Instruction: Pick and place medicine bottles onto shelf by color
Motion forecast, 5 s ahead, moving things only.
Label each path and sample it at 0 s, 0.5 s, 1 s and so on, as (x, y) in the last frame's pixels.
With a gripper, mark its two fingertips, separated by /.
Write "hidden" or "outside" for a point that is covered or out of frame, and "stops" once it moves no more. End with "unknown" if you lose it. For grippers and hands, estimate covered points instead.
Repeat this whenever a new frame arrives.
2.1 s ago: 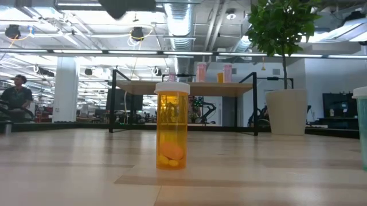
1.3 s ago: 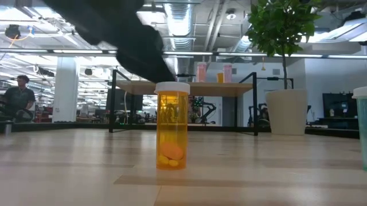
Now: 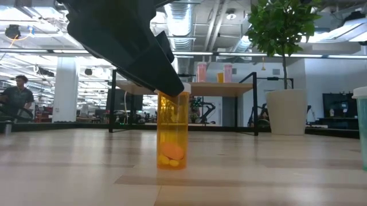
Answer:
small amber pill bottle: (173, 126) (164, 73) (155, 21) (156, 28) (158, 36) (162, 47) (168, 67) (170, 74) stops
robot's left gripper: (181, 99)/(175, 93) (166, 57)/(161, 46) (156, 11)/(157, 5) (162, 26)/(164, 21) (163, 18)/(165, 14) (162, 42)/(164, 39) (171, 67)/(174, 66) (171, 70)/(174, 68) stops

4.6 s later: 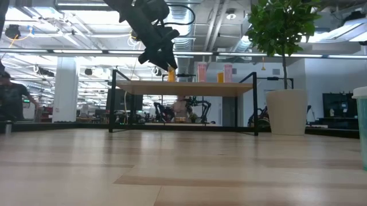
tall amber pill bottle: hidden hidden hidden hidden hidden hidden hidden hidden (147, 4) (155, 20) (167, 47)
robot's left gripper: (170, 71)/(175, 68) (167, 68)/(172, 65) (156, 43)/(162, 38) (76, 32)/(75, 18) outside outside outside outside outside (167, 9)/(171, 4) (170, 47)/(174, 44)

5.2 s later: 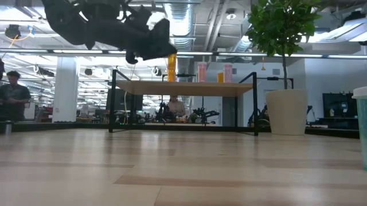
tall amber pill bottle: (172, 58) (171, 65) (171, 71) stops
robot's left gripper: (172, 53)/(176, 52) (169, 65)/(173, 63) (168, 69)/(172, 68) (170, 77)/(176, 75) (170, 75)/(177, 73) (162, 63)/(171, 61) (148, 16)/(153, 8) outside outside outside outside

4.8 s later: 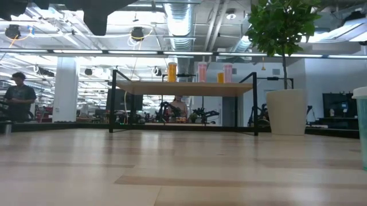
wide amber pill bottle: hidden hidden hidden hidden hidden hidden hidden hidden (357, 55) (323, 9) (284, 1)
robot's right gripper: outside outside outside outside outside outside outside outside outside (333, 13)/(320, 31) outside/(274, 13)

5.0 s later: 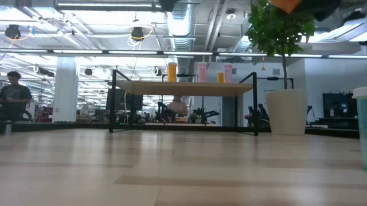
wide amber pill bottle: (284, 1) (267, 2) (251, 3) (244, 3) (243, 1) (242, 0) hidden hidden hidden (145, 70) (147, 74)
robot's left gripper: outside outside outside outside outside outside outside (156, 10)/outside (141, 40)/(147, 36) (139, 71)/(145, 68) (142, 74)/(149, 71)
robot's right gripper: outside/(274, 13) outside/(252, 1) outside/(239, 5) outside/(232, 17) outside/(232, 16) outside/(229, 14) outside outside/(235, 9) outside/(234, 11) stops

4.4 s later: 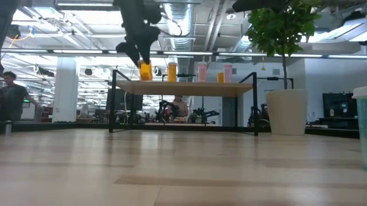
wide amber pill bottle: (145, 70) (146, 73) (148, 75) (149, 75) (150, 74) (146, 77) stops
robot's left gripper: (140, 68)/(146, 65) (140, 74)/(147, 71) (143, 73)/(150, 70) (140, 63)/(147, 59) (145, 71)/(152, 69) (140, 77)/(147, 75) (139, 79)/(147, 77) (145, 67)/(154, 64) (143, 19)/(148, 13) outside outside
robot's right gripper: outside/(234, 11) outside/(234, 12) outside/(233, 14) outside/(229, 18) outside/(231, 16) outside/(233, 13) outside/(234, 13) outside/(234, 13) outside/(249, 2) outside/(352, 16) outside

